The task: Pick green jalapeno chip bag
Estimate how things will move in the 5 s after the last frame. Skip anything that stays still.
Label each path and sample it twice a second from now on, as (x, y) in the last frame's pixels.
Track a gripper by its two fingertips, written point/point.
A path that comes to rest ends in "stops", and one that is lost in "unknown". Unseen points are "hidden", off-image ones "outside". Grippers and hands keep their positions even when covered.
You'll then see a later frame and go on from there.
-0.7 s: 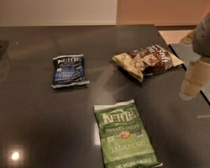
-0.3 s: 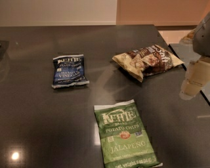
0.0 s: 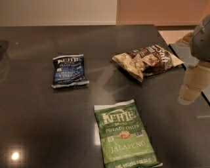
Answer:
green jalapeno chip bag: (125, 137) (125, 137) (125, 137) (125, 137) (125, 137) (125, 137) (123, 136) (117, 130) (117, 123) (120, 111) (124, 93)
robot gripper: (175, 44)/(182, 103) (158, 59)/(175, 121) (141, 77)/(166, 141) (127, 94)/(157, 160) (118, 105)/(151, 167) (113, 112)/(145, 167) (112, 119)/(139, 167) (117, 128)/(131, 154) (121, 124)/(129, 142) (126, 111)/(132, 128) (131, 92)/(138, 110)

